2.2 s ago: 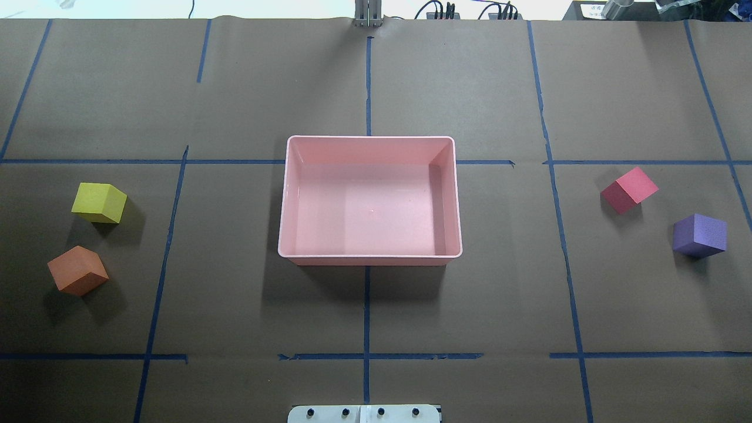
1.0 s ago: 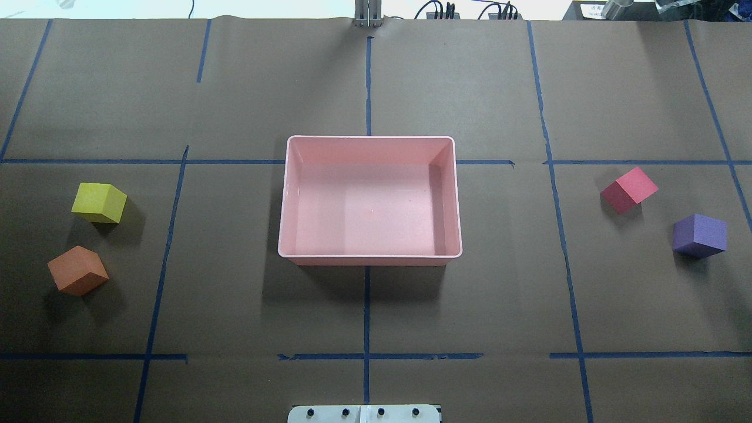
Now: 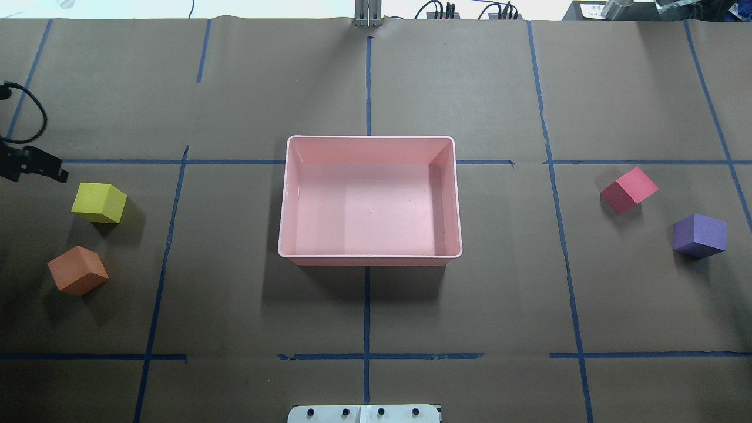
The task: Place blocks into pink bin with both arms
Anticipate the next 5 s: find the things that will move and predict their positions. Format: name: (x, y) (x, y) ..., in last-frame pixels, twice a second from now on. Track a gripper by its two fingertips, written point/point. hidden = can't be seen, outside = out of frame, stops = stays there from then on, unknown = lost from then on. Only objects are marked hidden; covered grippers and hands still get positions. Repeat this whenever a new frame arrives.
yellow block: (100, 202) (100, 202) (100, 203) (110, 197) (148, 169) (253, 165) (308, 179) (323, 193) stops
robot's left gripper: (20, 177)/(65, 179) (60, 199)/(103, 202) (74, 204)/(115, 208) (90, 200)/(120, 203) (139, 163)/(164, 165) (243, 158)/(270, 156) (287, 181)/(330, 177) (236, 187)/(286, 190) (183, 167)/(232, 178) stops
robot's right gripper: outside outside outside outside outside outside outside outside (706, 163)/(739, 143) (649, 185)/(682, 166) (636, 200)/(667, 181)

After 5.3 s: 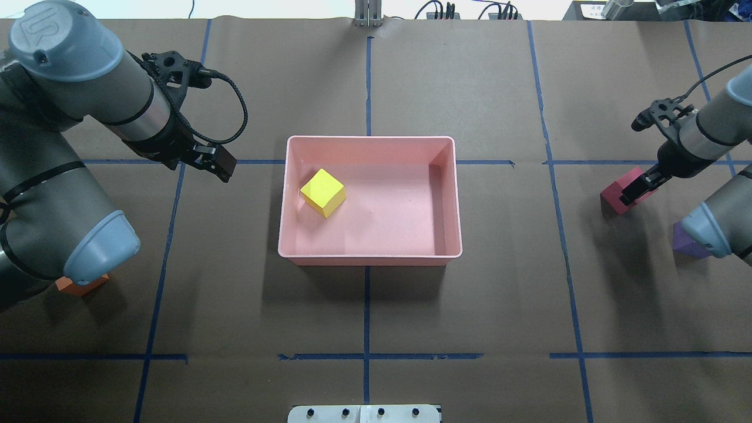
red block: (629, 189) (599, 171) (570, 152) (499, 146) (435, 156) (427, 186) stops
robot's left gripper: (179, 166)/(227, 177) (177, 164)/(225, 175) (137, 141)/(185, 155) (56, 118)/(102, 138) (32, 121)/(76, 142) (13, 138)/(57, 160) outside/(37, 198) (27, 210)/(55, 242) (43, 229)/(66, 260) (51, 244)/(73, 274) (62, 259)/(82, 289)
robot's right gripper: (625, 205)/(655, 187) (607, 195)/(629, 182) (555, 159)/(580, 151) (480, 136)/(512, 136) (406, 154)/(445, 160) (410, 157)/(463, 162) (482, 142)/(535, 137) (569, 136)/(618, 122) (614, 136)/(661, 119) (619, 139)/(666, 123) (623, 143)/(670, 127)

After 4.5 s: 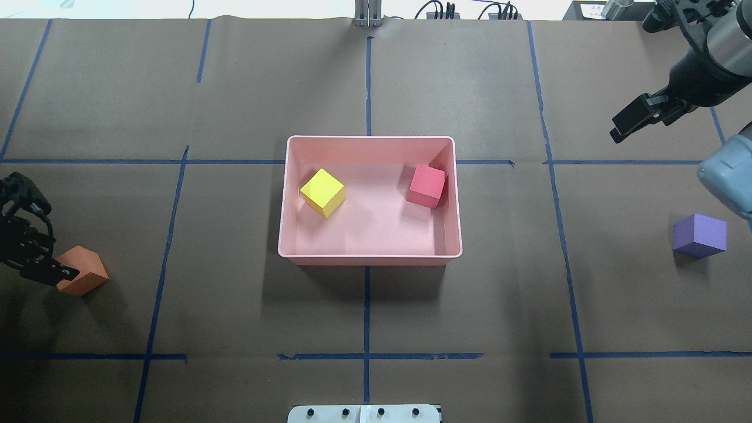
orange block: (78, 270) (85, 264) (92, 258) (100, 251) (147, 199) (234, 167) (297, 187) (361, 206) (382, 213) stops
robot's left gripper: (51, 244)/(73, 274) (62, 259)/(82, 289) (69, 265)/(88, 293) (93, 245)/(108, 264) (168, 174)/(192, 189) (276, 175)/(308, 183) (311, 182)/(361, 188) (294, 188)/(347, 194) (289, 190)/(341, 196) stops
robot's right gripper: (619, 139)/(666, 123) (623, 143)/(670, 127) (624, 144)/(671, 128) (630, 141)/(677, 124) (683, 137)/(725, 116) outside outside outside (720, 210)/(745, 181) (716, 239)/(734, 205) (709, 257)/(724, 224)

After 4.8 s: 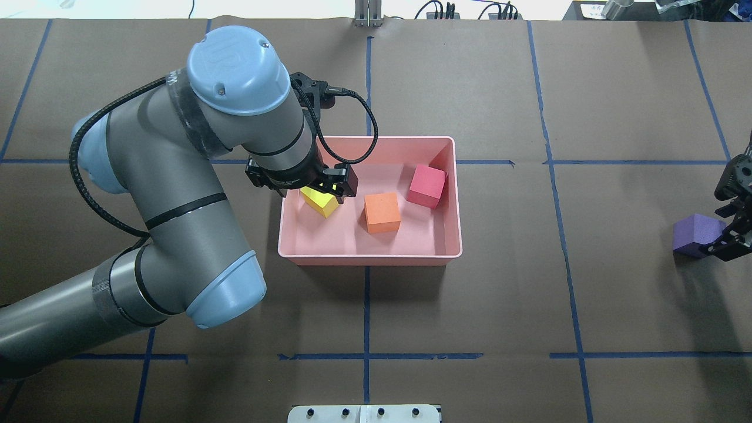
purple block: (699, 235) (699, 235) (674, 218) (626, 201) (568, 185) (510, 168) (457, 178) (425, 208) (420, 217) stops
robot's left gripper: (288, 192)/(340, 199) (288, 193)/(340, 199) (284, 189)/(336, 196) (220, 162)/(268, 180) (130, 120)/(174, 145) (2, 83)/(42, 107) outside outside outside outside outside
robot's right gripper: (711, 252)/(727, 218) (705, 259)/(717, 233) (683, 243)/(693, 223) (643, 210)/(659, 195) (591, 179)/(615, 172) (505, 163)/(536, 164) (432, 190)/(464, 194) (409, 193)/(459, 200) (440, 162)/(492, 167) (551, 131)/(603, 127) (704, 135)/(751, 119)

